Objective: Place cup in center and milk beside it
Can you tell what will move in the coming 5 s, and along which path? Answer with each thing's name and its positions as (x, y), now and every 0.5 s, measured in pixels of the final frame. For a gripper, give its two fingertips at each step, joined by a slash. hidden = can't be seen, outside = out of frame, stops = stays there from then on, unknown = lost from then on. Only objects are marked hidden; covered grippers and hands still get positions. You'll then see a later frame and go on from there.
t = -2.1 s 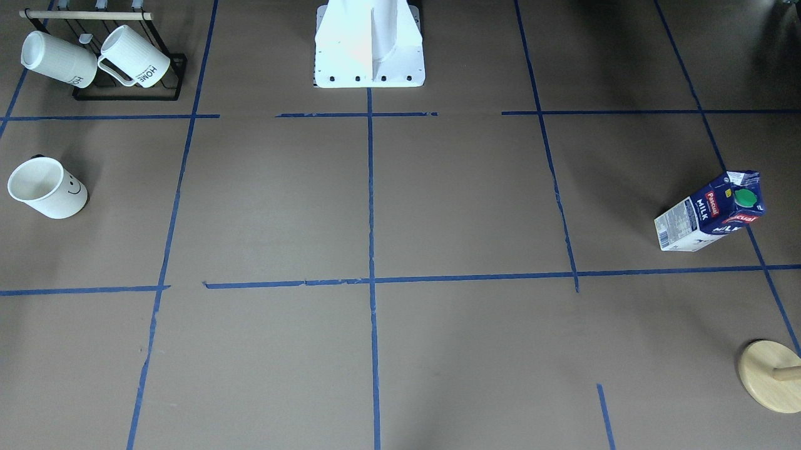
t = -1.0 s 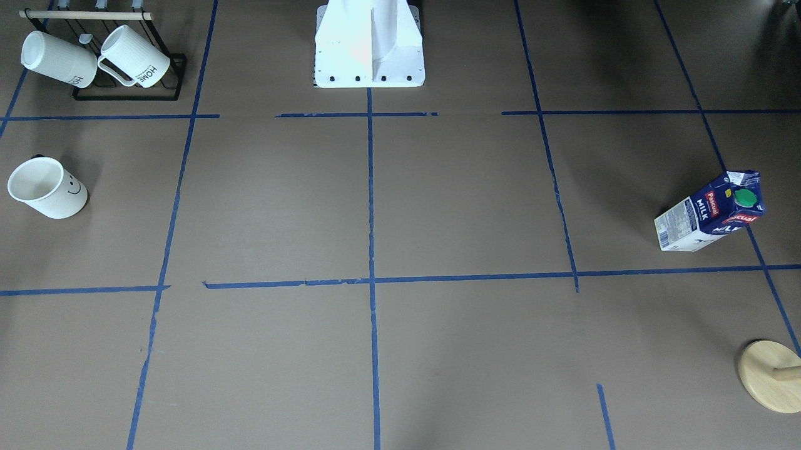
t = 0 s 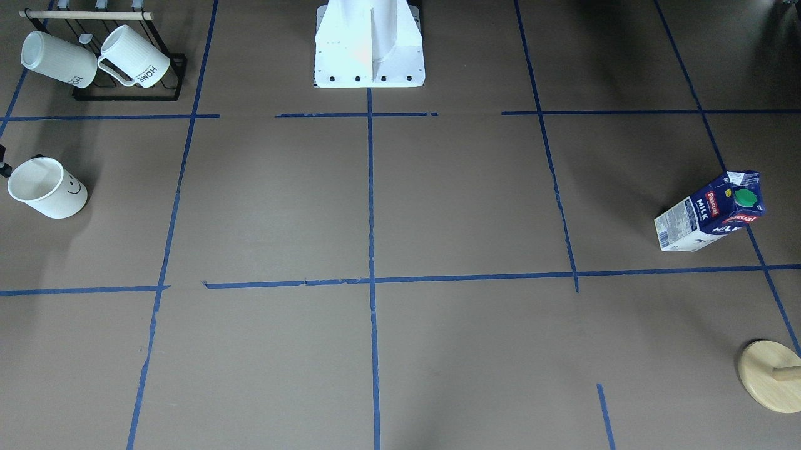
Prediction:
white mug with black handle: (48, 188) (48, 188) (53, 188) (164, 190) (276, 193) (346, 198) (374, 206) stops
robot's left gripper: outside outside outside outside outside outside outside outside outside/(772, 143) (789, 192)/(741, 191) (769, 203)/(720, 202)
robot's right gripper: (8, 173)/outside (31, 179)/outside (36, 183)/(15, 188) (86, 179)/(83, 180) (245, 179)/(242, 180) (340, 202)/(337, 202) (352, 201)/(348, 202) (357, 196)/(322, 200) (263, 176)/(216, 183) (225, 168)/(178, 176) (222, 169)/(175, 177)

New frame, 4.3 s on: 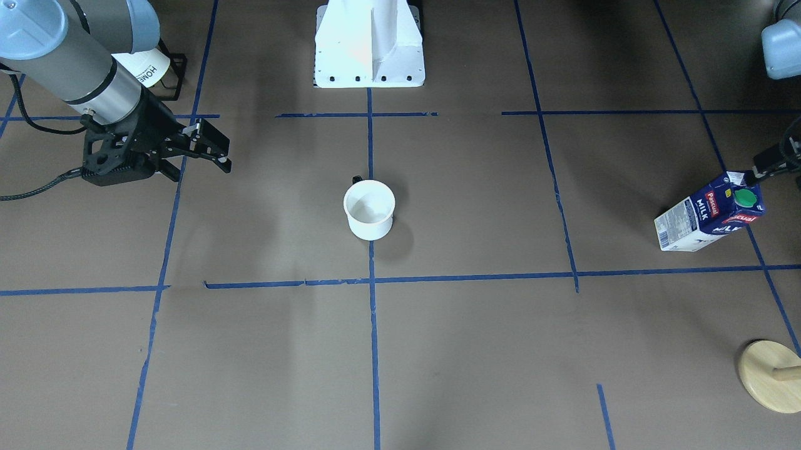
blue and white milk carton: (710, 212) (705, 213) (701, 213) (675, 212) (566, 204) (457, 196) (418, 196) (412, 200) stops
robot's left gripper: (798, 182)/(750, 180) (777, 201)/(728, 201) (751, 203)/(704, 201) (723, 196)/(701, 195) (565, 172)/(544, 174) (448, 181)/(427, 183) (425, 180)/(404, 183) (437, 177)/(390, 182) (520, 140)/(466, 139) (672, 134)/(617, 128) outside/(766, 122)
robot's right gripper: (228, 168)/(182, 177) (222, 168)/(175, 177) (222, 169)/(176, 177) (226, 167)/(179, 175) (217, 162)/(171, 170) (214, 162)/(168, 170) (215, 163)/(169, 170) (216, 163)/(170, 170) (164, 170)/(116, 178) (15, 167)/outside outside

